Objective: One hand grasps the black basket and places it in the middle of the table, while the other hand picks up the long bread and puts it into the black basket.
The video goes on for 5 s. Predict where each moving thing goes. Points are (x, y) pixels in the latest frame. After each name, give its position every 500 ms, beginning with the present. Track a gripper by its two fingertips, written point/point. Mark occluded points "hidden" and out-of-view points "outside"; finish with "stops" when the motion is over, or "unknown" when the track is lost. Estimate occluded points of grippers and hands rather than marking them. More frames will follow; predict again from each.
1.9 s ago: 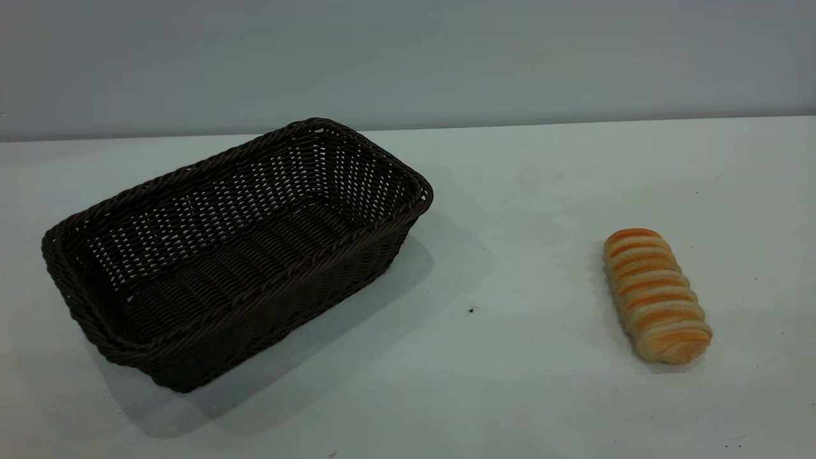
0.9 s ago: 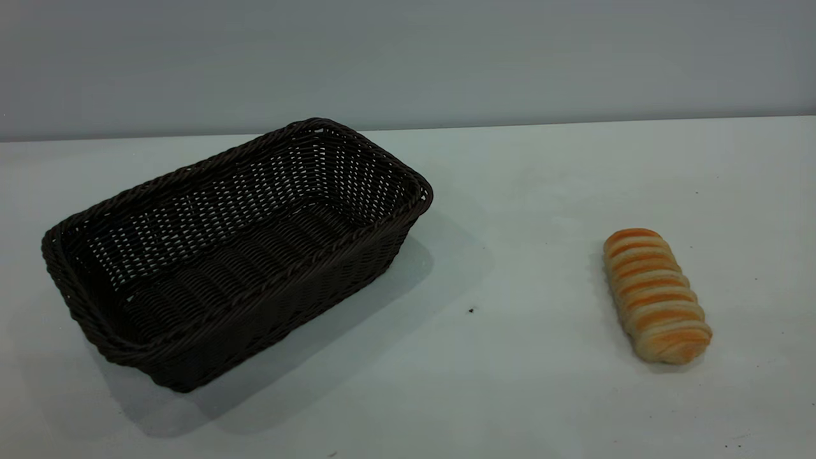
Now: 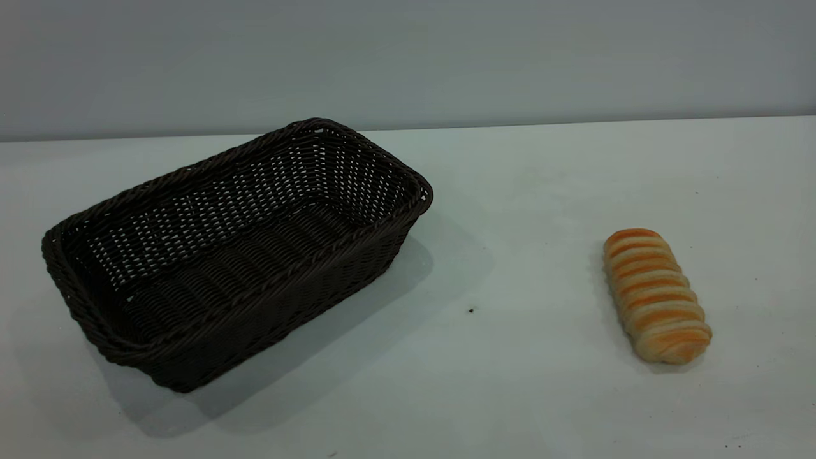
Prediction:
black wicker basket: (238, 251) (238, 251) (238, 251) (238, 251) (238, 251) (249, 239) (272, 224) (325, 231) (369, 236) (370, 239) (372, 242)
robot's left gripper: outside outside outside (26, 282)/(90, 256) (56, 329)/(115, 303) (124, 335)/(139, 326) (107, 257)/(124, 251) (178, 206)/(192, 203) (231, 246)/(244, 243) (218, 242)/(262, 234) (116, 130)/(173, 134)

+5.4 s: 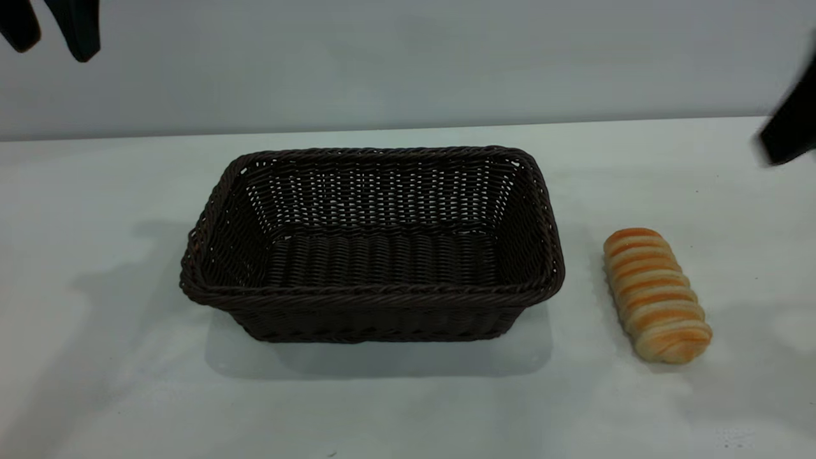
long ridged bread: (657, 296) (656, 242) (656, 188) (560, 146) (453, 177) (482, 245) (477, 246) stops
robot's left gripper: (20, 32)/(88, 44) (14, 35)/(83, 47) (14, 36)/(83, 47) (13, 36)/(82, 48) (13, 36)/(82, 48) (13, 35)/(81, 49) outside outside outside outside outside
robot's right gripper: outside (672, 255)/(715, 250) (686, 294)/(698, 292) (602, 77)/(605, 77) (434, 161)/(448, 160) (575, 110)/(612, 107) outside outside outside outside outside

